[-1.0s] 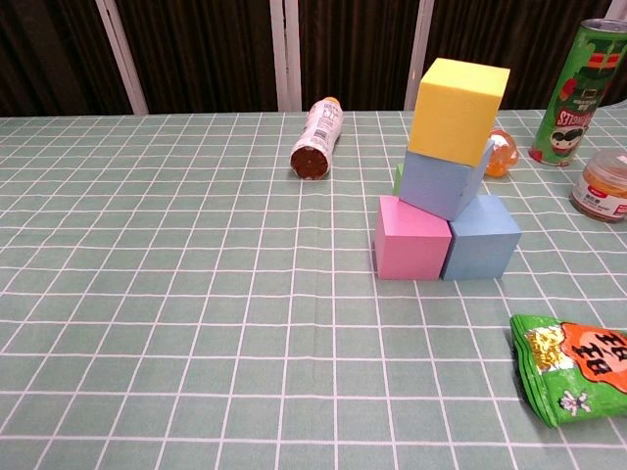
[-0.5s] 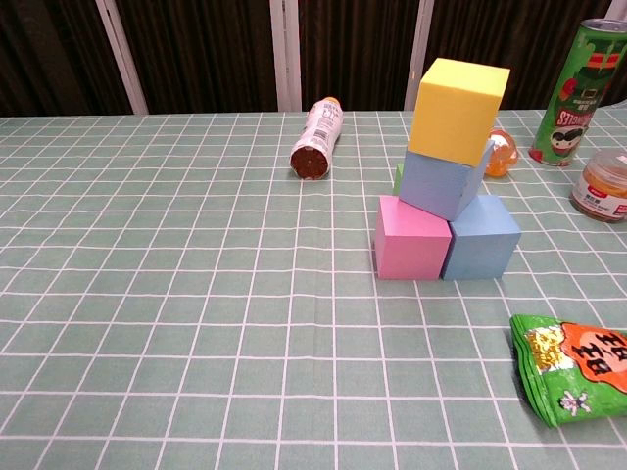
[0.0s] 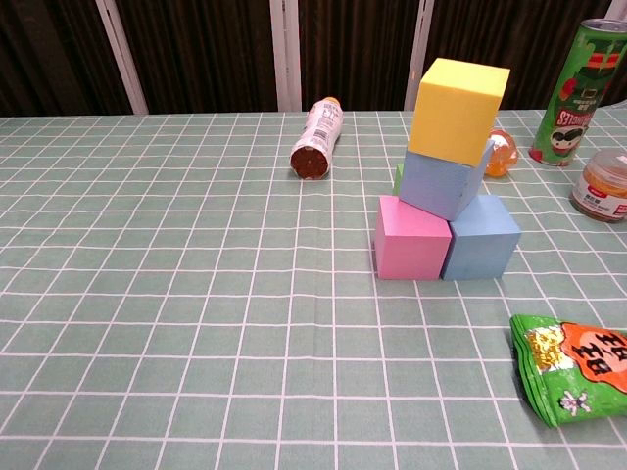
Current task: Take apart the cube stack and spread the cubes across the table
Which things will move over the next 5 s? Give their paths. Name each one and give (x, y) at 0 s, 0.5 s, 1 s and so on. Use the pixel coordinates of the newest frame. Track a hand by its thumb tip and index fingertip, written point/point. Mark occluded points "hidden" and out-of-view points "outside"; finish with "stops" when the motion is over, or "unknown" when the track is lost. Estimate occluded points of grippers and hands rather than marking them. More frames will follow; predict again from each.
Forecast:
yellow cube: (458, 110) (458, 110) (458, 110) (445, 110) (445, 110) (440, 107) (278, 157) (242, 174) stops
blue cube: (445, 174) (445, 174) (445, 174) (437, 174) (435, 173) (433, 169) (333, 165) (328, 195) stops
blue cube: (475, 237) (475, 237) (475, 237) (475, 237) (474, 237) (477, 232) (448, 193) (476, 127) (571, 160) (534, 251) (534, 251)
pink cube: (410, 238) (410, 238) (410, 238) (410, 238) (410, 238) (410, 238) (377, 235) (339, 240) stops
five-fingered robot hand: outside (625, 225)/(610, 111) (546, 255)/(530, 144) (481, 268)/(471, 165) (464, 262)/(458, 176) (464, 255)/(458, 173) (433, 220)/(418, 149) (458, 154)/(452, 80) (553, 183)/(542, 111) (542, 279)/(506, 175) (525, 231)/(488, 105)

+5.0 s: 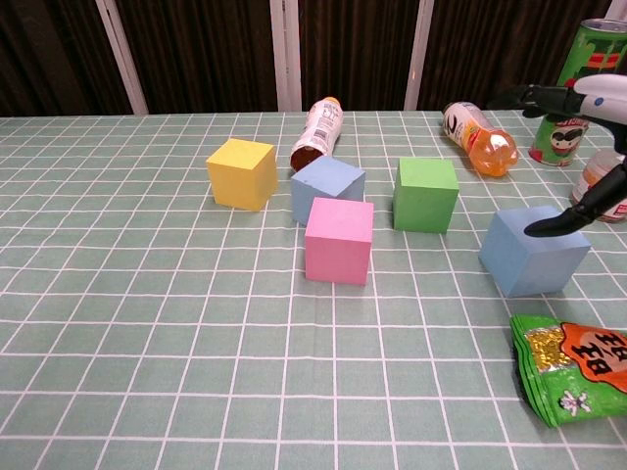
pink cube: (339, 240) (339, 240) (339, 240) (335, 240) (338, 241) (339, 244) (337, 244) (363, 227) (383, 261) (362, 295) (363, 296)
five-fingered robot hand: (525, 231)/(488, 105) (421, 257)/(400, 142) (373, 263)/(362, 162) (360, 272)/(350, 188) (345, 264)/(341, 191) (342, 262)/(338, 196) (337, 261)/(340, 203) (366, 248)/(366, 181) (389, 287)/(383, 212) (396, 305)/(369, 178) (439, 243)/(422, 121)

